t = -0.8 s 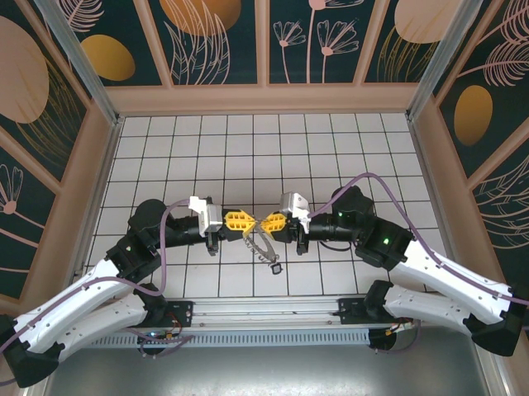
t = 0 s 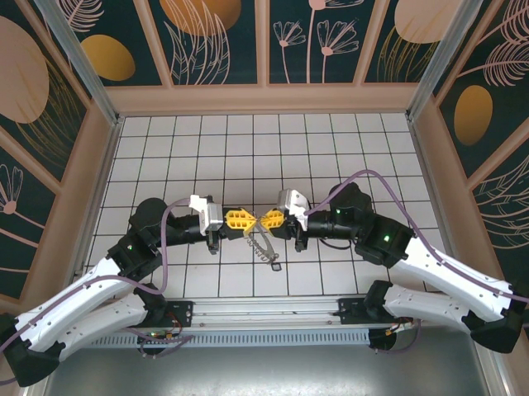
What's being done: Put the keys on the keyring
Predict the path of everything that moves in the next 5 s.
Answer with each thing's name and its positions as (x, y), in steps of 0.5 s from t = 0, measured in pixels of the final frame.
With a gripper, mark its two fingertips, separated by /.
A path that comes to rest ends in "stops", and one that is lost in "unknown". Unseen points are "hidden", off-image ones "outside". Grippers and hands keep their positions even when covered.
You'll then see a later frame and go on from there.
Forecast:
metal keyring disc with keys: (260, 238) (256, 236) (264, 242) (264, 238) (263, 236) (261, 230) (259, 220) (277, 204) (251, 183) (261, 197) (269, 204)
key with yellow tag: (263, 221) (261, 220) (264, 223) (267, 222) (268, 221) (268, 213) (267, 202) hidden hidden (288, 218) (288, 222)
robot's left gripper: (256, 221)/(256, 221) (257, 222)/(257, 222) (256, 222)/(256, 222) (257, 222)/(257, 222) (257, 222)/(257, 222) (257, 224)/(257, 224) (254, 214)/(256, 222) (236, 203)/(242, 210) (223, 201)/(231, 208) (222, 200)/(233, 208) (228, 192)/(250, 208)
robot's right gripper: (262, 223)/(262, 223) (259, 223)/(259, 223) (261, 226)/(261, 226) (267, 223)/(267, 223) (268, 221)/(268, 221) (275, 215)/(275, 215) (266, 206)/(266, 206) (278, 190)/(278, 189) (258, 164)/(258, 164) (283, 208)/(284, 208) (288, 209)/(311, 200)

